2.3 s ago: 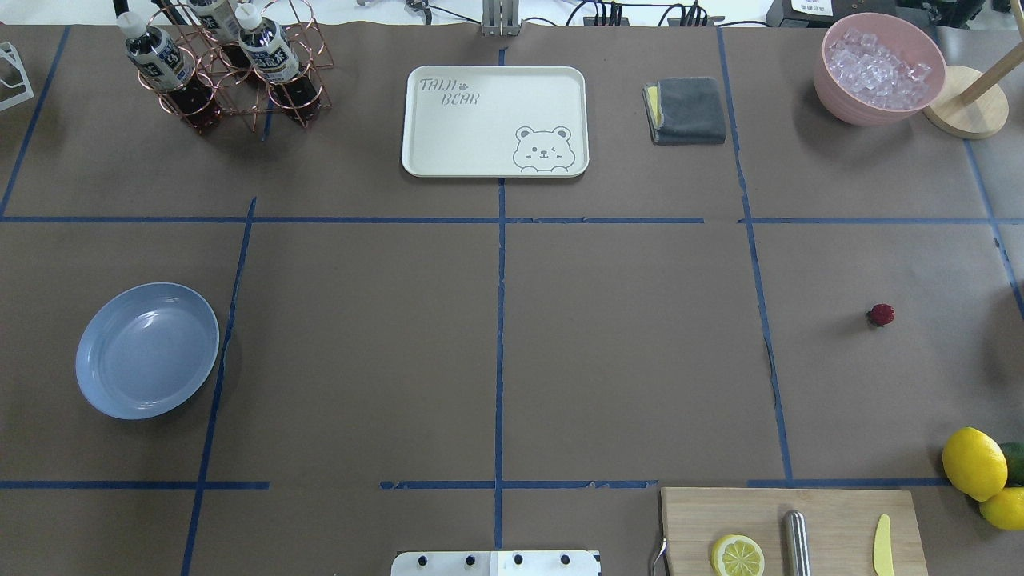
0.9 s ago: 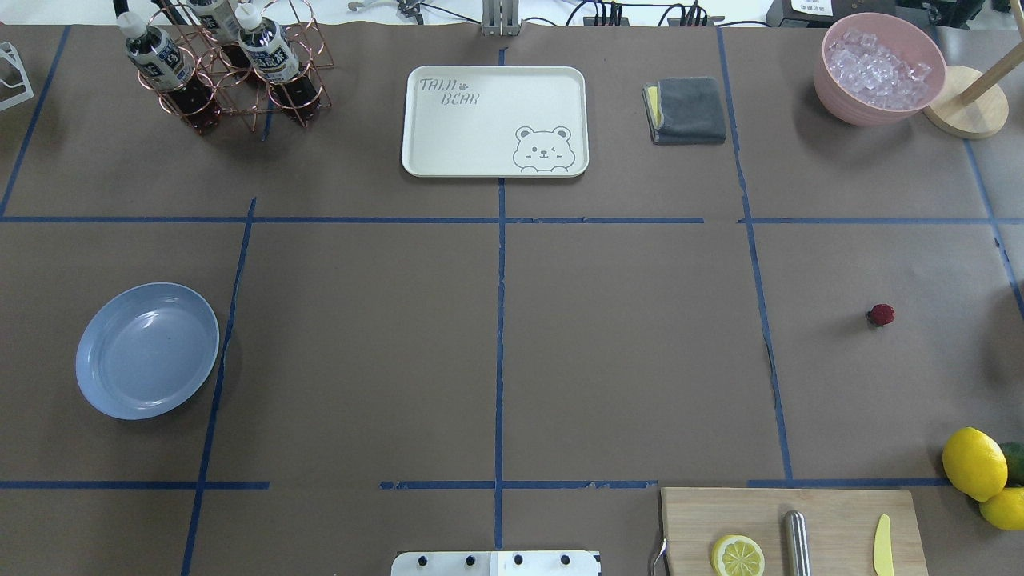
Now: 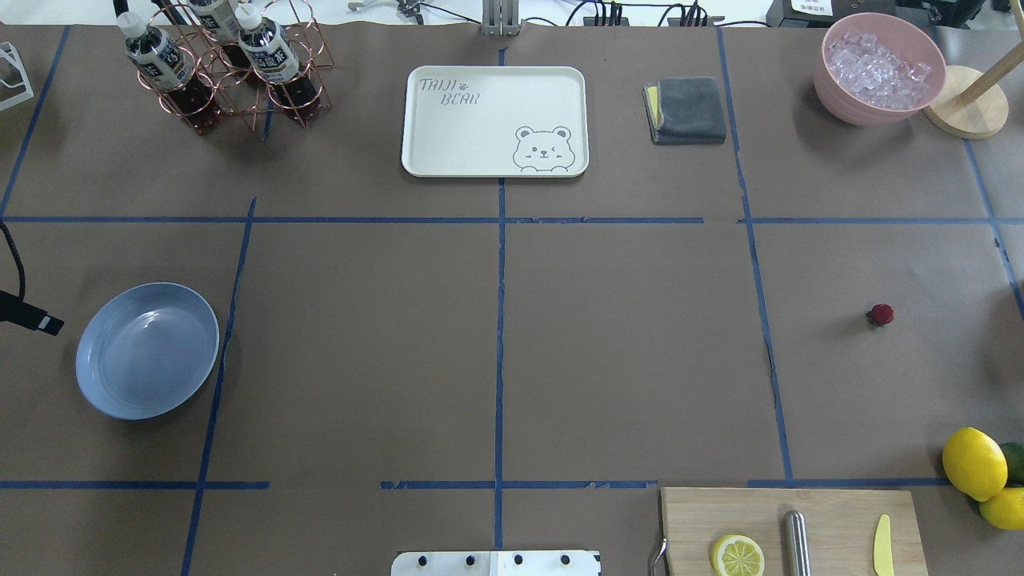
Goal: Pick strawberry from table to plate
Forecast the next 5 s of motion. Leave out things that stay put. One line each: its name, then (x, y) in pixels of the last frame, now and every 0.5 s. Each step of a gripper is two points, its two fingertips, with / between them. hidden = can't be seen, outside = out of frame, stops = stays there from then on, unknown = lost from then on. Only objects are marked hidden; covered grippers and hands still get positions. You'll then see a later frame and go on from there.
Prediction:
blue plate: (147, 350) (153, 350) (158, 349) (182, 346) (337, 323) (455, 314) (503, 325) stops
robot's left gripper: (17, 312)/(58, 329) (66, 324)/(104, 341) (93, 333)/(107, 339) (116, 327)/(119, 328) (234, 304)/(237, 303) (404, 333)/(407, 332) (440, 339)/(443, 338) (441, 347)/(446, 346) (425, 345)/(466, 331) stops
robot's right gripper: outside outside outside outside outside outside outside outside (987, 298)/outside (904, 314)/(954, 306) (869, 321)/(920, 312)

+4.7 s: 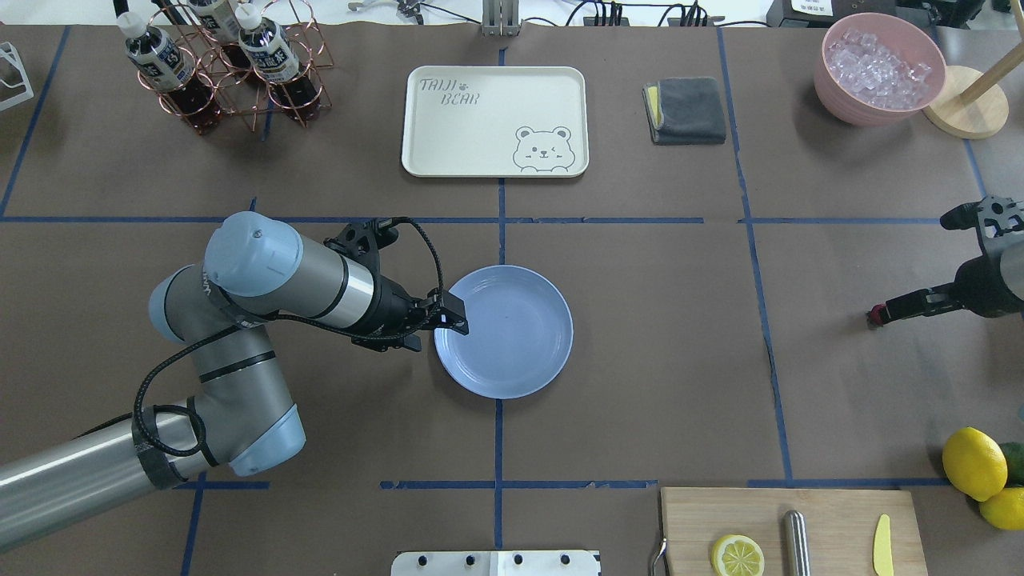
red strawberry: (880, 315) hidden hidden hidden (874, 315) (784, 319) (692, 323) (548, 340) hidden hidden hidden
robot's left gripper: (422, 344)/(465, 329) (421, 342)/(465, 327) (422, 342)/(465, 327) (421, 342)/(464, 327) (422, 342)/(465, 327) (423, 341)/(466, 326) (407, 329)/(450, 313) (331, 276)/(373, 263) (237, 249)/(279, 245) (216, 239)/(259, 237) (216, 238)/(259, 237)
robot's right gripper: (881, 317)/(929, 309) (863, 322)/(914, 312) (858, 323)/(905, 314) (851, 320)/(895, 311) (856, 318)/(881, 313) (831, 310)/(848, 306) (679, 319)/(697, 322) (529, 339)/(550, 345) (480, 336)/(500, 342) (480, 321)/(500, 328) (488, 318)/(507, 324)

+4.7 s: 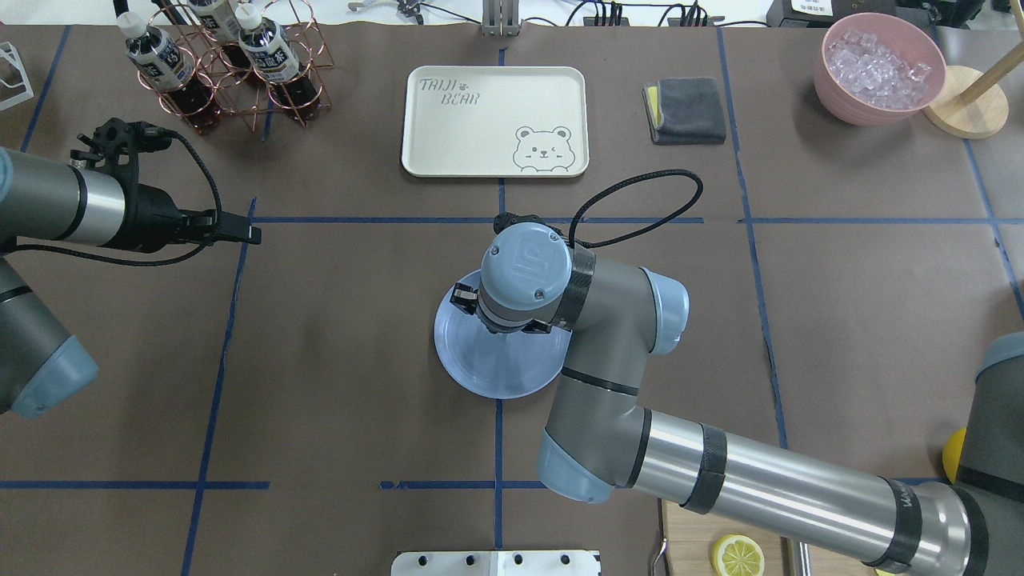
robot's left gripper: (216, 238)/(259, 237) (217, 238)/(260, 237) (218, 239)/(262, 238) (219, 239)/(263, 238) (219, 239)/(263, 238) (214, 241)/(258, 241) (132, 226)/(178, 237) outside outside outside outside
robot's right gripper: (484, 318)/(504, 324) (490, 319)/(510, 325) (492, 321)/(511, 327) (493, 323)/(512, 329) (489, 325)/(517, 334) (483, 305)/(541, 323) (615, 271)/(676, 282) (825, 241)/(885, 236) (991, 238)/outside outside outside

